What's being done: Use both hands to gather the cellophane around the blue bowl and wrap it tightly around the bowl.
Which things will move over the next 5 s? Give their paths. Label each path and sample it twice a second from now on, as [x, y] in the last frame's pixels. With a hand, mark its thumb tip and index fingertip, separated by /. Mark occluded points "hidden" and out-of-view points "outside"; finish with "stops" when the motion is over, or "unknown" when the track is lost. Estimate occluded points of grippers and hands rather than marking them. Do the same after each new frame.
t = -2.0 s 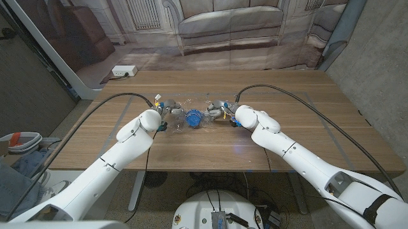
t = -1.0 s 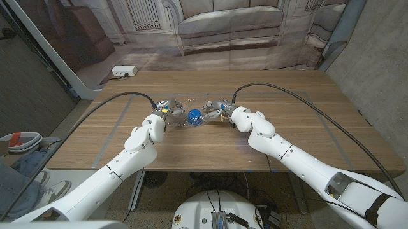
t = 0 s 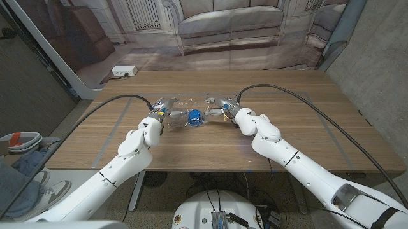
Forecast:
small blue bowl: [196, 118] [196, 118] [196, 118] [196, 118] [195, 118] [194, 118] [194, 119] [193, 119] [192, 117] [191, 113] [189, 110]
left robot hand: [186, 113]/[178, 99] [186, 114]/[177, 98] [186, 120]/[178, 103] [186, 125]/[180, 107] [187, 126]/[182, 108] [189, 126]/[185, 109] [187, 124]/[186, 113] [186, 121]/[187, 113] [183, 113]/[185, 106] [181, 106]/[181, 102] [178, 101]/[178, 98]
right robot hand: [204, 113]/[205, 101] [200, 113]/[200, 97] [199, 119]/[198, 101] [198, 125]/[196, 106] [198, 127]/[196, 109] [199, 129]/[196, 113] [199, 129]/[197, 114] [200, 125]/[198, 113] [199, 122]/[198, 111] [199, 116]/[197, 106] [200, 112]/[198, 104]

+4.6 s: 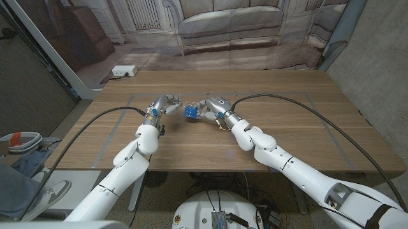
small blue bowl: [191, 112] [188, 109] [186, 106] stops
clear cellophane sheet: [191, 109] [189, 107] [187, 105] stops
left robot hand: [180, 105]/[180, 102] [177, 100]/[178, 97] [175, 95]/[175, 93] [174, 91]/[175, 90] [173, 88]/[175, 88] [173, 87]/[174, 88] [173, 88]/[173, 88] [174, 91]/[172, 88] stops
right robot hand: [200, 115]/[196, 105] [201, 112]/[198, 104] [201, 108]/[200, 102] [200, 103]/[199, 99] [197, 99]/[198, 95] [197, 96]/[199, 93] [199, 95]/[200, 91] [201, 96]/[202, 92] [199, 96]/[203, 91] stops

